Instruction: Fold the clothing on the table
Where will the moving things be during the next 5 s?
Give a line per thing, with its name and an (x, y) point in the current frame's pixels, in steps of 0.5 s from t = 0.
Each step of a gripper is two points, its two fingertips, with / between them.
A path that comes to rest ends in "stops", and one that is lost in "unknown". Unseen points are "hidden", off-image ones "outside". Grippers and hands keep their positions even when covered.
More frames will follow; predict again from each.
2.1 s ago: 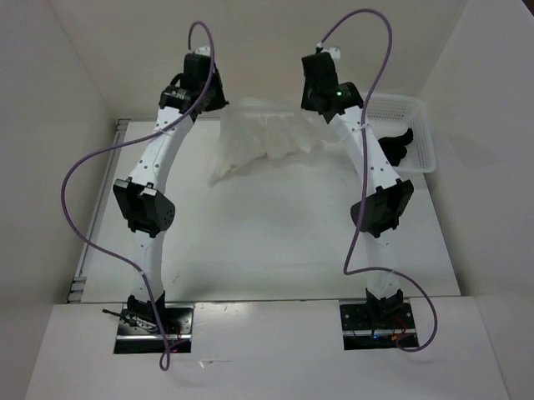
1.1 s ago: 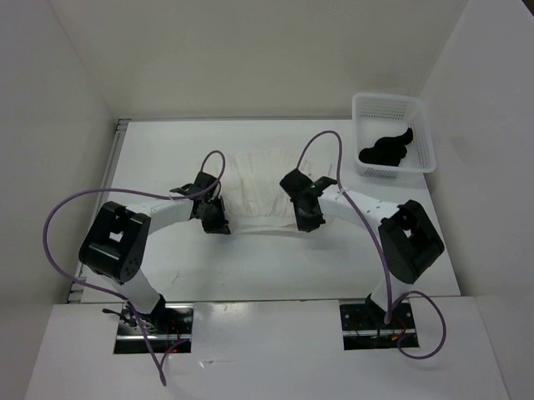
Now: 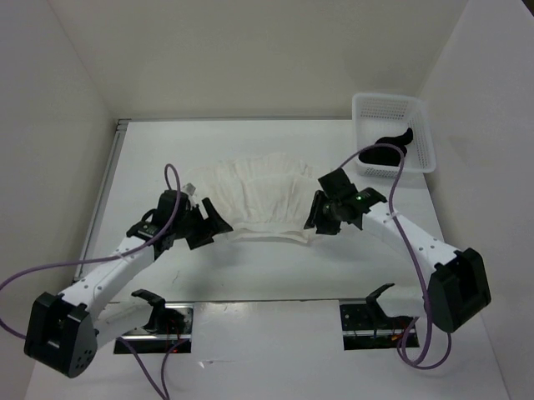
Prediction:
white pleated skirt: (261, 195) (261, 195) (261, 195) (261, 195) (261, 195) (261, 195) (261, 195) (262, 195) (263, 195) (267, 215) (269, 229)
robot's left gripper: (214, 239)/(231, 228) (219, 250)/(230, 237) (227, 233)/(234, 223) (226, 236)/(234, 226) (230, 235)/(234, 231) (232, 229)/(232, 229) (231, 230)/(231, 230) (231, 229)/(231, 229) (227, 232)/(227, 232) (221, 237)/(221, 237) (226, 228)/(226, 228)
robot's right gripper: (305, 227)/(316, 231) (309, 232)/(317, 239) (309, 229)/(316, 238) (310, 227)/(317, 236) (313, 223)/(321, 232) (311, 230)/(319, 240) (305, 231)/(311, 241) (304, 233)/(305, 235) (309, 227)/(309, 227) (317, 240)/(317, 240) (319, 237)/(319, 237)

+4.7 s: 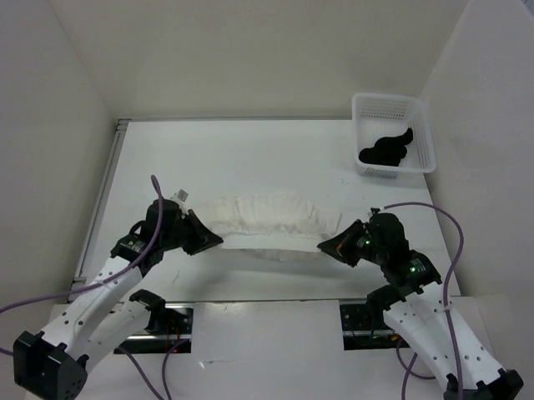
robot's left gripper: (221, 239)/(221, 239) (228, 223)/(228, 223) (226, 222)/(238, 214) (226, 190)/(243, 178) (242, 199)/(242, 199) (253, 226)/(253, 226) (266, 204)/(266, 204) (262, 205)/(262, 205) (261, 199)/(261, 199) stops
robot's right gripper: (319, 245)/(319, 245) (317, 229)/(317, 229) (311, 212)/(313, 214) (306, 184)/(311, 187) (277, 208)/(277, 208) (273, 220)/(273, 220) (285, 204)/(285, 204) (277, 197)/(283, 196) (267, 210)/(273, 208) (263, 217)/(269, 214) (268, 208)/(274, 207)

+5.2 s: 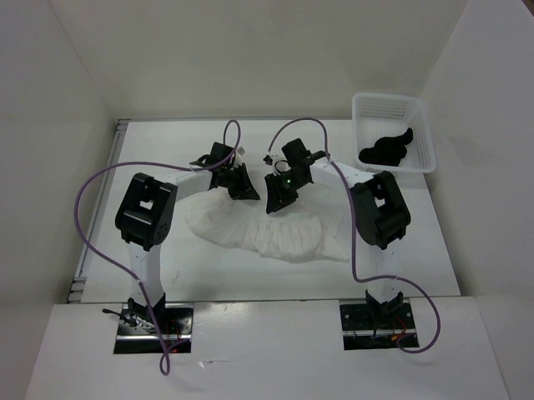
white pleated skirt: (268, 227) (268, 226) (268, 224) (270, 222) (270, 222) (269, 221) (267, 220) (256, 215) (249, 212) stops
robot's left gripper: (259, 198)/(259, 198) (257, 199)/(257, 199) (256, 200)/(256, 200) (254, 200)/(254, 200) (252, 171)/(255, 170) (248, 206)/(248, 206) (244, 207)/(244, 207) (222, 198)/(222, 198) stops
robot's right gripper: (267, 212)/(271, 211) (267, 218)/(267, 218) (272, 195)/(272, 195) (273, 203)/(273, 203) (273, 202)/(273, 202) (273, 202)/(273, 202) (272, 196)/(280, 195) (302, 198)/(315, 200) (294, 215)/(312, 218) (290, 213)/(307, 216) (295, 211)/(313, 215)

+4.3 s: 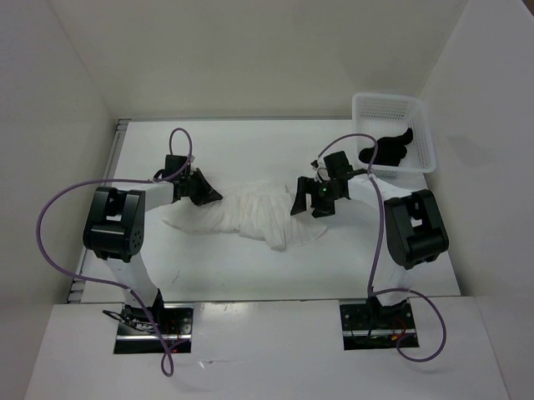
white pleated skirt: (248, 212) (247, 212) (246, 212) (245, 212) (250, 212) (256, 212) (261, 212) (271, 212) (280, 211) (278, 210) (272, 210)
robot's left gripper: (221, 197)/(221, 197) (221, 197)/(221, 197) (221, 196)/(221, 196) (221, 196)/(221, 196) (260, 189)/(260, 189) (257, 209)/(257, 209) (260, 216)/(260, 216) (254, 207)/(254, 207) (261, 215)/(261, 215) (281, 216)/(281, 216) (281, 216)/(281, 216)
robot's right gripper: (291, 213)/(310, 217) (292, 213)/(309, 217) (293, 208)/(310, 213) (288, 212)/(288, 212) (292, 213)/(292, 213) (297, 211)/(297, 211) (303, 204)/(303, 204) (309, 204)/(309, 204) (320, 200)/(320, 200) (317, 196)/(317, 196) (276, 191)/(276, 191)

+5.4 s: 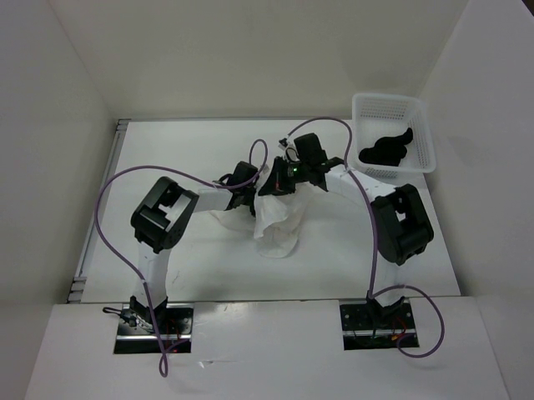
white pleated skirt: (270, 213) (258, 211) (254, 210) (258, 211) (261, 211) (263, 210) stops
robot's left gripper: (281, 216)/(281, 216) (256, 194)/(259, 192) (220, 199)/(225, 196) (235, 206)/(237, 204) (243, 209)/(245, 207) (212, 194)/(218, 191) (246, 188)/(250, 187) (254, 212)/(256, 211) (224, 211)/(225, 210) (247, 182)/(249, 181) (246, 198)/(247, 198)
robot's right gripper: (259, 194)/(259, 194) (259, 192)/(259, 192) (262, 190)/(262, 190) (259, 188)/(259, 188) (234, 184)/(246, 188) (235, 160)/(247, 163) (267, 189)/(267, 189) (268, 203)/(268, 203) (271, 200)/(271, 200) (274, 161)/(276, 162) (304, 168)/(306, 169)

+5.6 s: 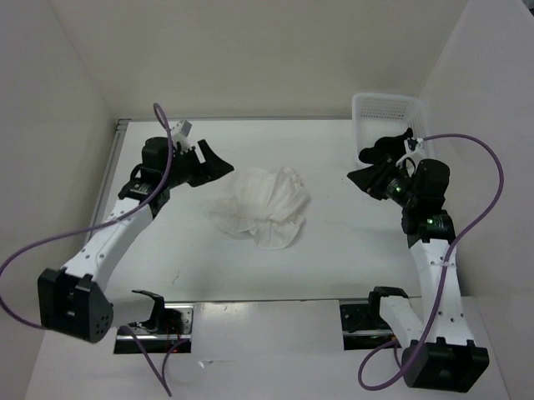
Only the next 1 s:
robot's left gripper: (217, 173)/(233, 168) (195, 206)/(216, 199) (192, 209)/(214, 201)
robot's right gripper: (349, 174)/(352, 175) (347, 191)/(363, 200) (348, 194)/(365, 205)

